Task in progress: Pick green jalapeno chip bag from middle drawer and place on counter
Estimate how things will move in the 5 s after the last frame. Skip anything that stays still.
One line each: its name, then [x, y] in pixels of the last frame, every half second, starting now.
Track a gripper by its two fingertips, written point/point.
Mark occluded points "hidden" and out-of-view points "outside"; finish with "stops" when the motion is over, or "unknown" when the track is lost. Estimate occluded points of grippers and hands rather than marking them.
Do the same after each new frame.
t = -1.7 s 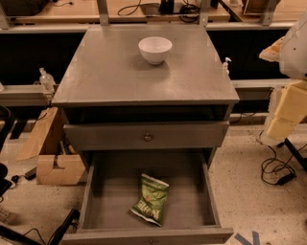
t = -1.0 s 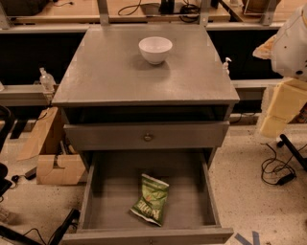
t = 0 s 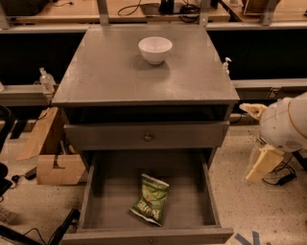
green jalapeno chip bag: [151, 200] [151, 200] [151, 200] [151, 200] [151, 200] [151, 200] [151, 200] [150, 200] [144, 203] [139, 205] [138, 201]
robot gripper: [240, 106]/[248, 182] [234, 116]/[239, 186] [228, 126]/[229, 190] [222, 138]/[219, 197] [219, 153]/[207, 210] [205, 158]/[195, 213] [184, 167]/[175, 218] [165, 177]/[155, 224] [154, 184]/[146, 222] [146, 190]/[139, 217] [146, 192]/[138, 212]

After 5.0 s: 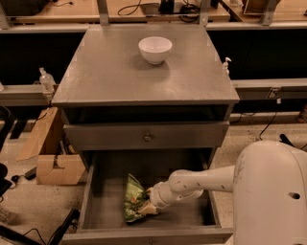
green jalapeno chip bag: [138, 201] [139, 200] [138, 193] [137, 185] [138, 182] [133, 177] [118, 159] [104, 134] [97, 99] [99, 86] [100, 74]
robot gripper: [146, 192]/[138, 212] [147, 192]/[140, 210] [147, 184]/[141, 204] [147, 176]/[142, 196] [147, 173]/[142, 194] [143, 167]/[137, 189] [128, 149]/[122, 171] [114, 123]/[108, 146] [106, 90]/[100, 114] [107, 79]/[101, 102] [108, 67]/[102, 90]

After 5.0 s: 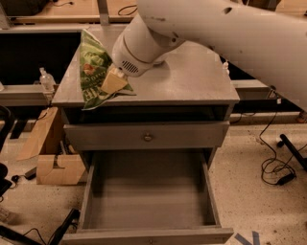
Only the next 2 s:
green jalapeno chip bag: [100, 74] [103, 61] [106, 48] stops
robot gripper: [108, 67]/[102, 90] [110, 57]/[104, 77] [112, 47]/[106, 63] stops

